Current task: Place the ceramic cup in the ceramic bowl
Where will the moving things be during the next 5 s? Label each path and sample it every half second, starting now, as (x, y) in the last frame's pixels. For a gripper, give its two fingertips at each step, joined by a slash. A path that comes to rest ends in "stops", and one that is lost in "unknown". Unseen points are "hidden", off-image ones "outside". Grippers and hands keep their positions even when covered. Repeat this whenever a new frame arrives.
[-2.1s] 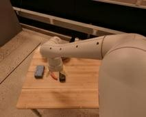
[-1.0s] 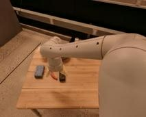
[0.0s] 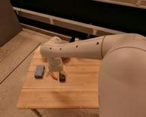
robot's right gripper: (49, 77)/(66, 75) (49, 77)/(66, 75) (49, 71)/(66, 71) (52, 63)/(69, 65) (55, 57)/(72, 59) (58, 52)/(74, 52) (58, 51)/(74, 51) (55, 41)/(71, 39) (46, 37)/(62, 34) (40, 39)/(56, 36) (40, 43)/(54, 39)

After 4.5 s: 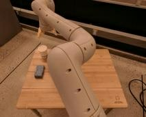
white ceramic cup: (43, 52) (43, 52) (43, 52) (43, 52) (43, 52) (43, 52) (43, 52) (43, 51) (44, 50) (44, 47) (48, 43)
robot's right gripper: (40, 39)/(56, 36) (40, 43)/(54, 39) (43, 46)/(56, 42) (43, 50)/(56, 46) (43, 51)/(56, 47) (43, 49)/(56, 44) (43, 49)/(55, 45) (44, 51)/(52, 48) (48, 50)/(49, 49) (48, 43)/(48, 43) (51, 38)/(51, 37)

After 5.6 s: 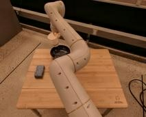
white ceramic cup: (53, 39) (55, 40) (55, 40) (55, 40) (56, 41) (60, 43) (63, 46) (58, 47) (57, 49) stops
robot's right gripper: (59, 38)/(60, 38) (60, 38)/(61, 38) (60, 38)/(61, 38) (60, 38)/(61, 38) (60, 38)/(61, 38) (68, 43)/(69, 43) (64, 44)/(65, 44) (61, 46)/(62, 46) (61, 48)/(62, 48) (58, 49)/(66, 48) (57, 49)/(68, 47)

